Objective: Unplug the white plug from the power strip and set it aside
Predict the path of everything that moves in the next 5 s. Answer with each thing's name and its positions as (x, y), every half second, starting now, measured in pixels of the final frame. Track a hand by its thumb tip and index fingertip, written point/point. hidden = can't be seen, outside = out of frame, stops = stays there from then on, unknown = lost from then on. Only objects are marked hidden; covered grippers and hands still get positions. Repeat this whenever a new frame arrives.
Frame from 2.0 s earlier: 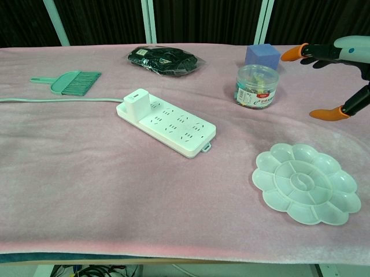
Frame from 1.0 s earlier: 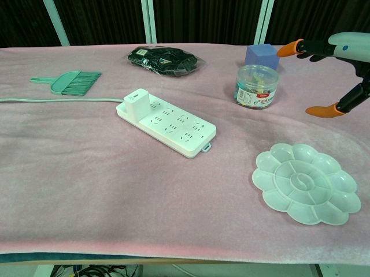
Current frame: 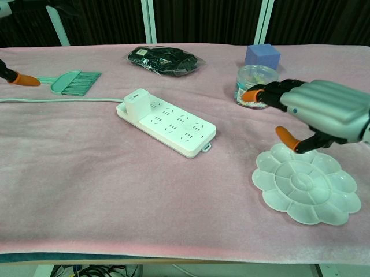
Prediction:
left robot hand: (40, 83)/(78, 15) (60, 123)/(97, 55) (86, 132)/(122, 68) (114, 129)/(147, 70) (122, 126)/(154, 72) (130, 125)/(158, 81) (137, 126)/(160, 95) (136, 126)/(156, 98) (136, 125)/(155, 100) (136, 125)/(154, 102) (135, 125)/(152, 103)
right robot hand: (277, 128)/(242, 98) (228, 142)/(195, 121) (203, 141)/(172, 120) (197, 142)/(168, 121) (198, 141)/(170, 121) (201, 144)/(173, 124) (203, 144)/(175, 124) stops

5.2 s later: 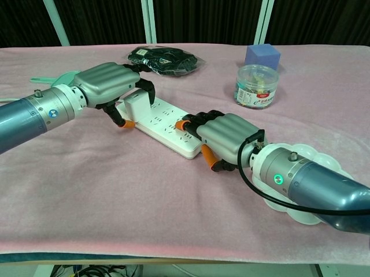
white plug: (138, 106) (139, 105) (139, 106) (139, 105) (139, 105) (139, 106) (138, 104) (140, 101) (144, 89) (126, 57) (79, 88)
left robot hand: (135, 125)/(151, 104) (136, 124)/(152, 104) (136, 124)/(153, 105) (136, 124)/(153, 104) (137, 123)/(153, 104) (136, 123)/(151, 106) (134, 121)/(150, 104) (136, 119)/(151, 100) (142, 109)/(156, 88) (127, 80)/(143, 56) (79, 111)/(97, 84)
right robot hand: (203, 146)/(176, 125) (205, 146)/(177, 125) (205, 146)/(177, 126) (205, 146)/(176, 127) (205, 146)/(176, 127) (205, 147)/(176, 128) (205, 147)/(176, 127) (205, 149)/(175, 128) (205, 149)/(175, 129) (214, 112)/(185, 85) (271, 87)/(247, 50)

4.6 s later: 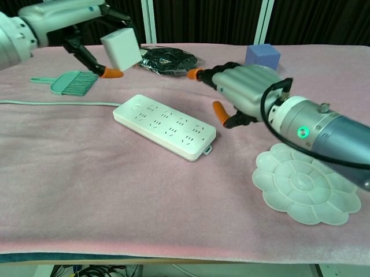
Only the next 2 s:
white plug: (121, 50) (68, 98) (39, 126) stops
left robot hand: (123, 74)/(139, 48) (69, 120)/(87, 93) (29, 149)/(51, 109) (19, 150)/(45, 93) outside
right robot hand: (216, 103)/(188, 74) (285, 83)/(262, 43) (327, 72)/(306, 25) outside outside

